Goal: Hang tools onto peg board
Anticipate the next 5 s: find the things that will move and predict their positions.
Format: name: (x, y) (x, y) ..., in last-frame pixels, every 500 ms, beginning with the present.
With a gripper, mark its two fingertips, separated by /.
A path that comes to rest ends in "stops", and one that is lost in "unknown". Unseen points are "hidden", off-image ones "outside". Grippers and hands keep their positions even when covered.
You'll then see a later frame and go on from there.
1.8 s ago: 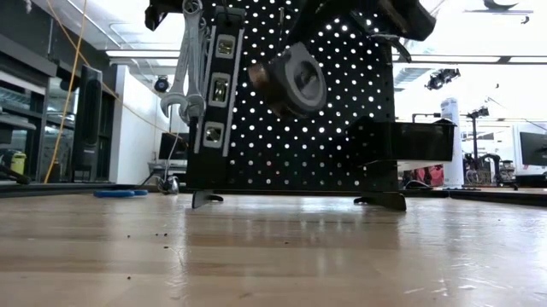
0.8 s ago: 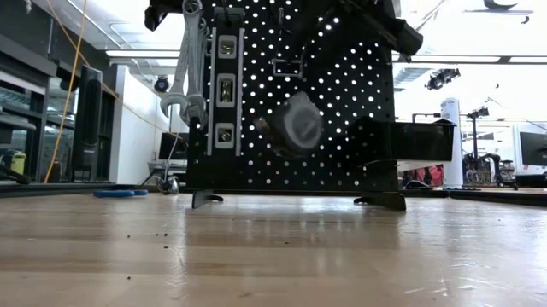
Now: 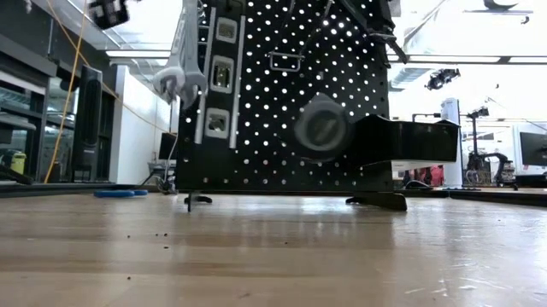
grey and black tape measure: (319, 129) (312, 127) (334, 129) (326, 130) (319, 129) (312, 128) (312, 128) (320, 129) stops
robot's left gripper: outside (82, 71)/(82, 71) (76, 140)/(64, 142) (80, 158)/(69, 166) (119, 153)/(112, 159) (135, 168)/(113, 171) (133, 185)/(113, 190) (120, 196)/(117, 197) (143, 178)/(143, 178) (152, 172)/(150, 172) (151, 170)/(140, 175)
robot's right gripper: outside outside/(379, 6) outside/(382, 9) outside/(385, 12) outside/(386, 12) outside/(390, 13) outside/(384, 21) outside/(379, 27) outside/(385, 11) outside/(390, 2) outside/(394, 8)

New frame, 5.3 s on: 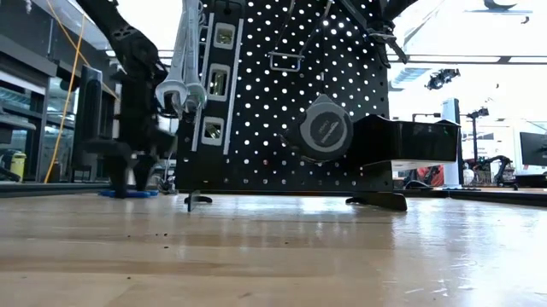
blue-handled scissors: (127, 194) (125, 194) (138, 194) (147, 194) (156, 194) (165, 195) (146, 195) (128, 195) (116, 195) stops
robot's left gripper: (142, 188)/(125, 191) (136, 200)/(126, 201) (152, 189)/(146, 190) (171, 148)/(171, 148) (182, 173)/(182, 174) (180, 200)/(181, 202) (179, 189)/(179, 190) (171, 150)/(171, 150) (127, 164)/(122, 164) (96, 176)/(96, 176) (123, 171)/(123, 171)
robot's right gripper: outside/(383, 17) outside/(367, 11) outside/(376, 12) outside/(375, 8) outside/(375, 9) outside/(376, 16) outside/(377, 14) outside/(371, 12) outside/(370, 13) outside/(362, 17) outside/(364, 19)

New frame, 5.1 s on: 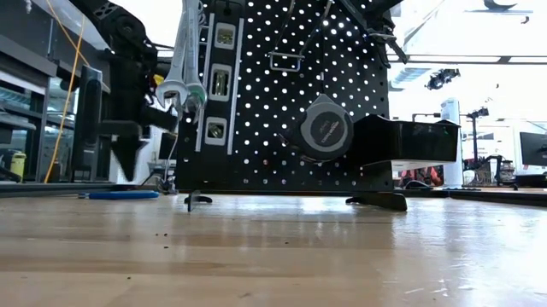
blue-handled scissors: (116, 195) (116, 195) (115, 196) (68, 202) (52, 203) (56, 201) (61, 200) stops
black pegboard stand: (285, 90) (285, 90) (285, 90) (261, 89) (251, 89) (251, 89) (251, 89) (251, 89) (251, 89) (258, 89) (290, 91)
grey and black tape measure: (320, 129) (320, 129) (320, 129) (361, 121) (377, 118) (377, 118) (377, 118) (375, 119) (372, 120) (369, 123) (360, 129)
robot's left gripper: (132, 172)/(132, 172) (151, 173)/(151, 173) (137, 198)/(137, 198) (105, 203)/(105, 203) (93, 198)/(93, 198) (90, 191)/(90, 191) (43, 160)/(43, 160) (14, 31)/(14, 31) outside outside (218, 28)/(218, 28)
robot's right gripper: outside/(364, 19) outside/(364, 19) outside/(367, 21) outside outside outside outside outside outside outside outside

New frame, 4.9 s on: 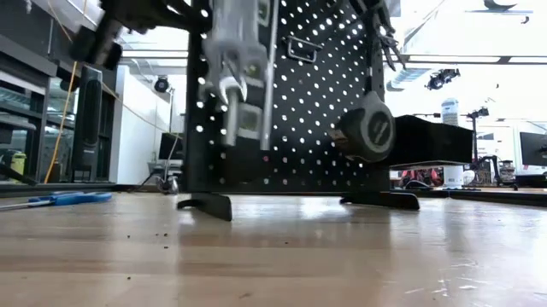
blue-handled scissors: (62, 200) (62, 200) (62, 200) (62, 200) (62, 200) (62, 200) (62, 200) (60, 200) (62, 200) (43, 201) (38, 201)
black pegboard stand: (286, 90) (304, 92) (313, 94) (317, 94) stops
grey and black tape measure: (364, 129) (343, 132) (332, 135) (326, 136) (324, 136) (323, 136) (322, 136) (320, 136) (323, 136) stops
robot's left gripper: (211, 18)/(211, 18) (237, 60)/(237, 60) (241, 74)/(241, 74) (242, 81)/(242, 81) (215, 80)/(215, 80) (107, 104)/(107, 104) (73, 158)/(91, 156) (67, 189)/(98, 191) (69, 199)/(91, 203) (81, 182)/(88, 182) (66, 150)/(66, 150)

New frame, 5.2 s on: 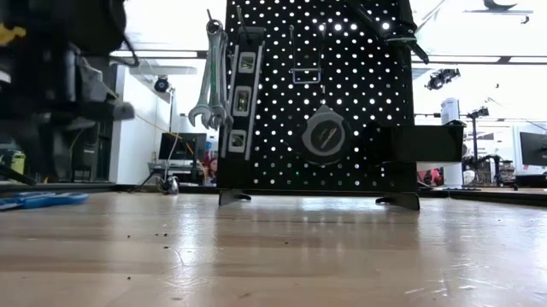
blue-handled scissors: (36, 201) (43, 202) (44, 201) (47, 203) (47, 202) (45, 203) (42, 204) (40, 205) stops
robot's left gripper: (56, 163)/(62, 164) (59, 176)/(78, 176) (71, 176)/(89, 176) (68, 200)/(86, 200) (67, 204)/(77, 206) (94, 175)/(95, 175) outside outside outside outside outside

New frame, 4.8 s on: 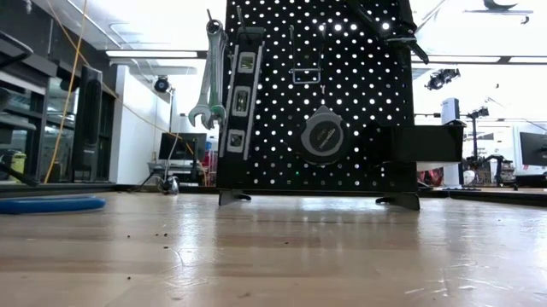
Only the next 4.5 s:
blue-handled scissors: (38, 206) (37, 206) (66, 207) (140, 211) (214, 215) (236, 217) (258, 220) (278, 223) (289, 226) (301, 230)
robot's left gripper: outside outside outside outside (75, 233)/(75, 233) (101, 243)/(101, 243) (115, 237)/(115, 237) (116, 237)/(116, 237) (114, 213)/(114, 213) (95, 39)/(95, 39)
robot's right gripper: outside outside outside outside/(386, 12) (298, 26)/(334, 83) (317, 130)/(343, 149) (313, 180)/(309, 175) (331, 231)/(310, 218) (359, 291)/(353, 285) (343, 164)/(342, 164)

